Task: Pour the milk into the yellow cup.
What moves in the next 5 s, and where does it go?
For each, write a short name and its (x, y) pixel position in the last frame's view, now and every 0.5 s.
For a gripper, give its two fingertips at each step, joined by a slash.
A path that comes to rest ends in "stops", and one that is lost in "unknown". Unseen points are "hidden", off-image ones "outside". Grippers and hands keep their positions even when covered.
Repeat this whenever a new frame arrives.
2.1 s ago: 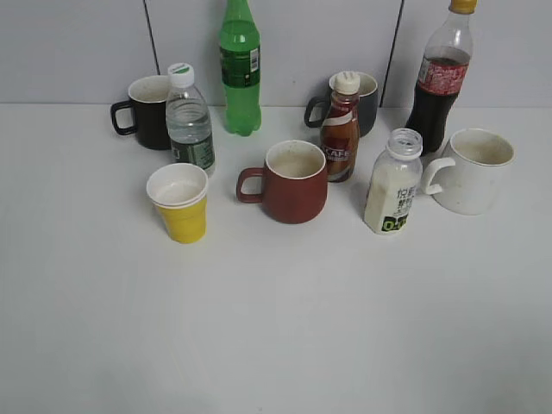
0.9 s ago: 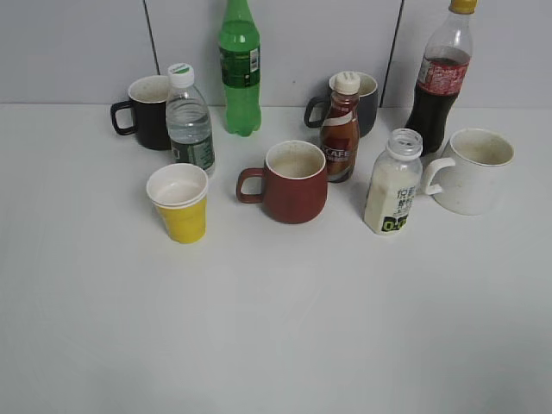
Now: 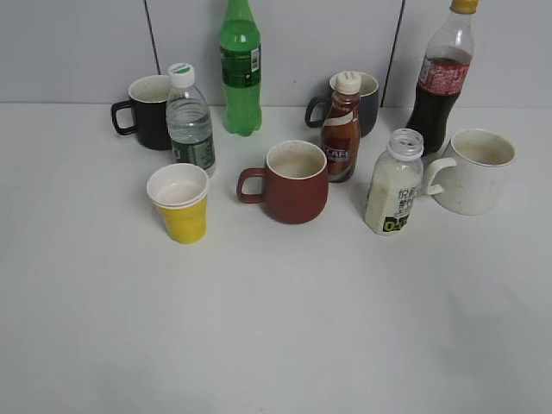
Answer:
yellow paper cup: (179, 203) (179, 203) (179, 203) (179, 203) (181, 198) (183, 190) (185, 186) (183, 186) (177, 191) (185, 199) (218, 199)
milk bottle: (393, 182) (393, 182) (393, 182) (393, 182) (393, 182) (393, 182) (394, 182) (394, 182) (395, 182) (389, 177) (362, 154)
robot's left gripper: outside outside (71, 184)/(90, 188) (108, 228)/(144, 246) (144, 206)/(178, 228) (174, 184)/(203, 204) (195, 181)/(221, 199) (196, 183)/(213, 194) (186, 185)/(204, 197) (199, 195)/(215, 210) (231, 202)/(246, 218)
robot's right gripper: outside (525, 113)/outside (421, 158)/(466, 145) (384, 208)/(424, 192) (379, 203)/(421, 190) (377, 190)/(418, 178) (377, 190)/(418, 178) (375, 179)/(417, 168) (368, 198)/(406, 188) (368, 190)/(398, 182) (345, 153)/(374, 133)

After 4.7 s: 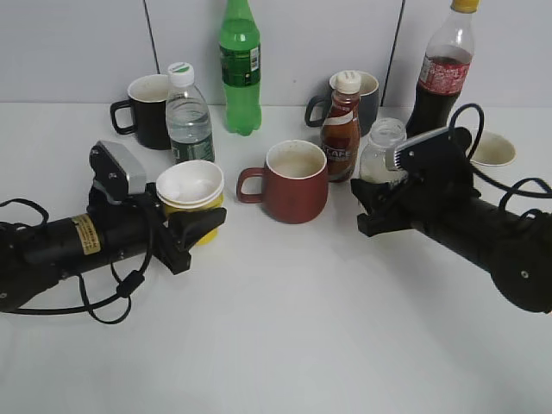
yellow paper cup: (191, 203) (240, 196) (264, 198) (271, 196) (273, 197) (275, 205) (275, 205) (275, 205) (274, 204) (266, 191) (221, 176)
milk bottle: (381, 172) (346, 141) (338, 125) (334, 122) (329, 121) (327, 117) (326, 116) (325, 113) (325, 110) (332, 109) (355, 102)
robot's left gripper: (207, 198)/(222, 214) (252, 191)/(268, 208) (283, 197)/(299, 218) (286, 190)/(302, 210) (288, 192)/(303, 213) (290, 200)/(305, 222) (290, 201)/(305, 223) (290, 201)/(305, 223) (290, 201)/(305, 223) (287, 186)/(303, 206) (239, 162)/(257, 178)
robot's right gripper: (358, 184)/(387, 171) (322, 147)/(348, 119) (317, 131)/(332, 93) (322, 131)/(327, 92) (323, 127)/(324, 89) (323, 120)/(321, 82) (323, 119)/(321, 82) (322, 111)/(320, 73) (322, 110)/(321, 72) (318, 119)/(326, 79) (323, 97)/(354, 73)

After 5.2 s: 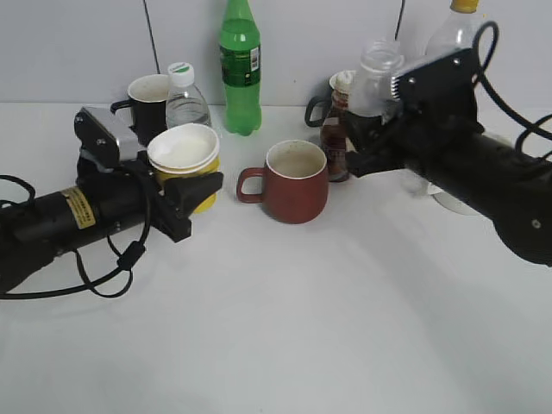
yellow paper cup: (185, 168) (176, 187) (180, 192) (185, 196) stops
milk bottle: (373, 97) (397, 156) (393, 167) (388, 179) (386, 183) stops
robot's left gripper: (199, 163)/(217, 177) (187, 185)/(205, 196) (193, 192)/(212, 203) (184, 205)/(212, 221) (162, 208)/(193, 226) (104, 212)/(143, 224) outside outside outside stops
robot's right gripper: (355, 121)/(387, 107) (372, 174)/(402, 163) (364, 192)/(393, 182) (359, 194)/(388, 183) (360, 207)/(395, 193) (383, 222)/(421, 211) (449, 219)/(493, 205) outside outside outside outside

